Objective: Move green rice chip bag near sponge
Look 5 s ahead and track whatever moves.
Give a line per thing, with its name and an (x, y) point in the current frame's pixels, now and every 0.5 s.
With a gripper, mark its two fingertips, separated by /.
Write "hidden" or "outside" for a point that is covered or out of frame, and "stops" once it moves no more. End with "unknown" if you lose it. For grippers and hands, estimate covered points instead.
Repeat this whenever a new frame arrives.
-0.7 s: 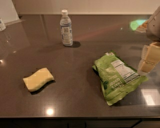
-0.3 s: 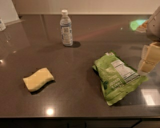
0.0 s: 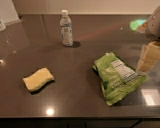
green rice chip bag: (117, 78) (117, 78) (117, 78) (117, 78) (117, 78) (117, 77) (117, 73) (115, 68) (95, 62) (71, 60) (62, 64)
robot gripper: (140, 73)/(137, 31) (129, 73)/(135, 36) (119, 74)/(131, 42) (114, 75)/(127, 47) (112, 77)/(125, 50) (112, 76)/(122, 58) (112, 72)/(118, 62) (110, 67)/(114, 61) (90, 61)/(94, 55) (66, 58)/(70, 52) (57, 62)/(60, 57)

